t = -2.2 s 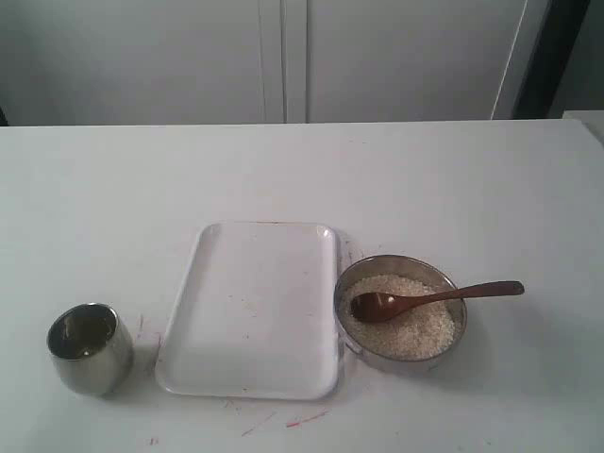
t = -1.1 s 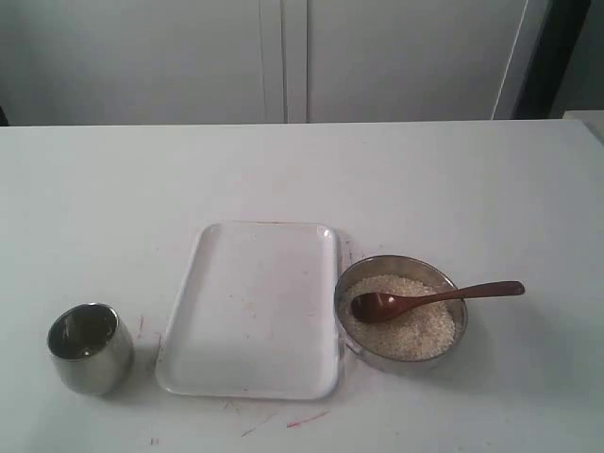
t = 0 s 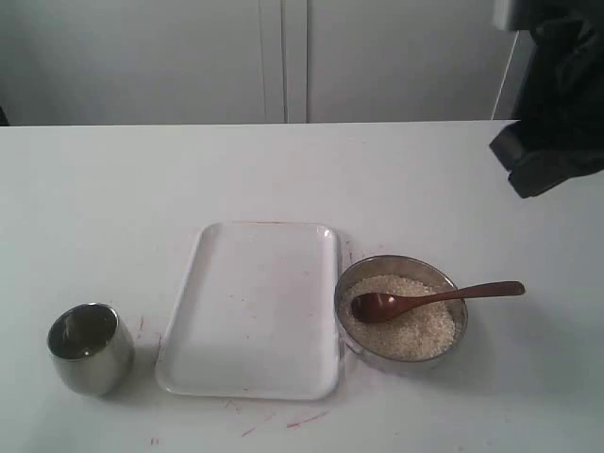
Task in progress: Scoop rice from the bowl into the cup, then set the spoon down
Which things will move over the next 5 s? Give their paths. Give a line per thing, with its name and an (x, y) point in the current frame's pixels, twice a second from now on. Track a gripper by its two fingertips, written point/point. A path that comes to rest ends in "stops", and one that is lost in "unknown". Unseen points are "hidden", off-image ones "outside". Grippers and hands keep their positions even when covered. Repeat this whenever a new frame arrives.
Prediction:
brown wooden spoon: (430, 298) (430, 298) (430, 298) (430, 298) (430, 298) (430, 298) (430, 298) (447, 277) (475, 242) (493, 220) (472, 254)
robot's right gripper: (517, 191)/(517, 191) (502, 247)/(502, 247) (511, 271)/(507, 251) (507, 288)/(495, 239) (511, 324)/(492, 273) (491, 316)/(475, 270) (487, 327)/(473, 287) (482, 314)/(478, 300) (473, 294)/(486, 287) (556, 318)/(575, 308) (597, 372)/outside

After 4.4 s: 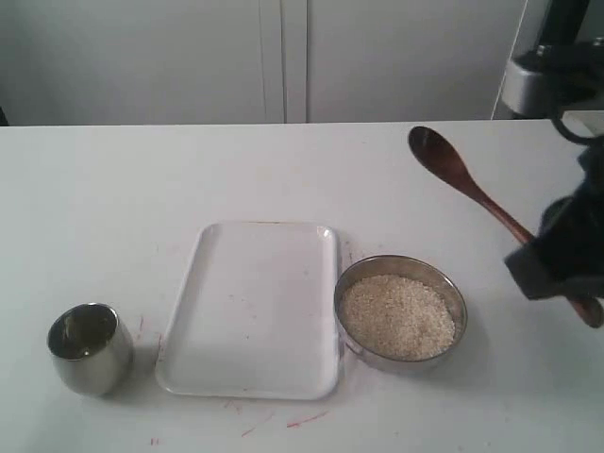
brown wooden spoon: (497, 213) (476, 247) (455, 281) hidden hidden hidden hidden hidden hidden hidden (449, 312)
robot's right gripper: (524, 287)/(543, 279) (597, 387)/outside (554, 308)/(557, 285) (526, 278)/(522, 258) (528, 277)/(522, 258) (530, 276)/(525, 257) (535, 302)/(531, 282) (512, 301)/(510, 282) (496, 325)/(496, 306) (478, 356)/(483, 338) (503, 362)/(512, 346)

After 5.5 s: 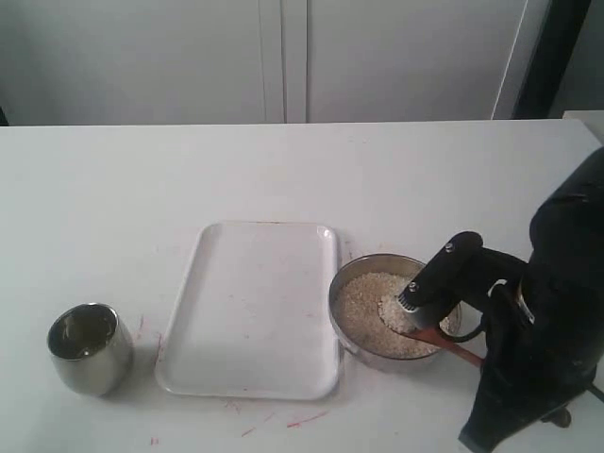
brown wooden spoon: (464, 354) (447, 327) (347, 315) (247, 303) (146, 291) (146, 309) (146, 327) hidden hidden hidden hidden
robot's right gripper: (510, 412)/(521, 396) (488, 381)/(500, 367) (441, 305)/(455, 292) (328, 311)/(342, 296) (187, 360)/(203, 340) (186, 391)/(198, 371) (207, 346)/(214, 326) (202, 320)/(206, 300) (210, 301)/(211, 281) (199, 301)/(200, 281) (199, 288)/(198, 269)

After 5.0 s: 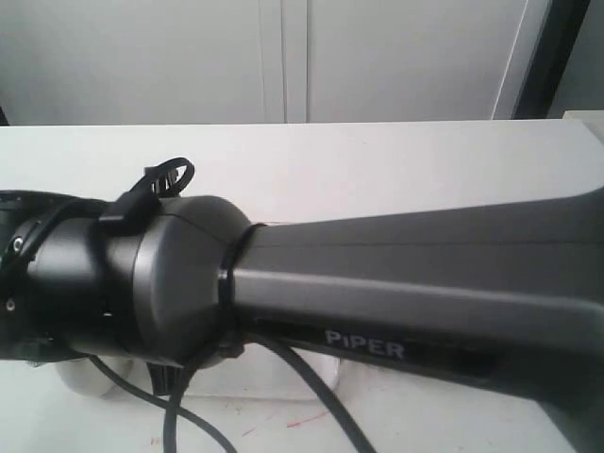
brown wooden spoon: hidden hidden hidden hidden (151, 264) (148, 270) (148, 273) (146, 277) (175, 195) (291, 291) (272, 308)
robot's right gripper: (199, 288)/(198, 269) (200, 267)/(198, 248) (206, 252)/(203, 233) (207, 246)/(203, 228) (199, 232)/(193, 214) (189, 238)/(183, 219) (187, 243)/(181, 224) (185, 242)/(180, 223) (225, 230)/(240, 215) (305, 343)/(325, 335) (273, 358)/(292, 355)

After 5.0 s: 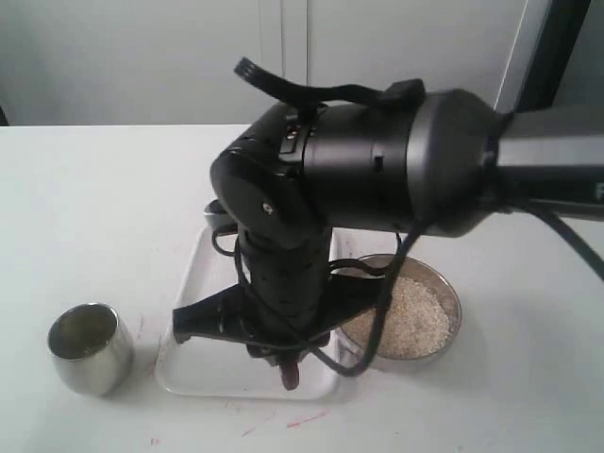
brown wooden spoon: (272, 308) (257, 270) (257, 285) (258, 293) (254, 287) (253, 292) (253, 300) stops
robot's right gripper: (273, 358)/(292, 355) (241, 312)/(258, 312) (259, 331)/(275, 330) (254, 333)/(270, 332) (251, 329)/(267, 328) (243, 328)/(271, 325) (268, 333)/(268, 332) (295, 401)/(296, 401) outside outside (457, 269)/(457, 269)

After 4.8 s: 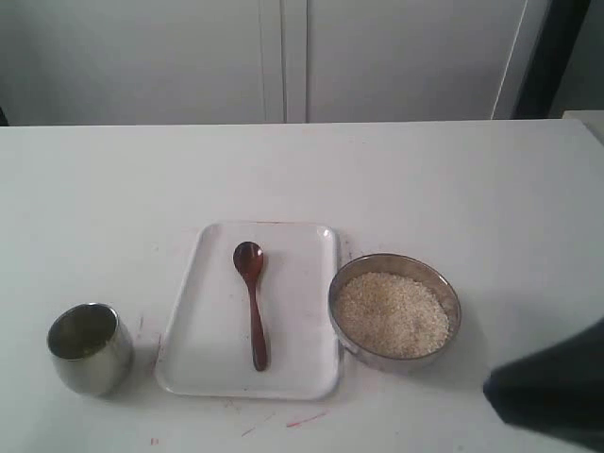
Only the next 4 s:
robot's right gripper: (499, 411)/(499, 410) (432, 165)/(432, 165) (571, 223)/(571, 223) outside outside outside stops

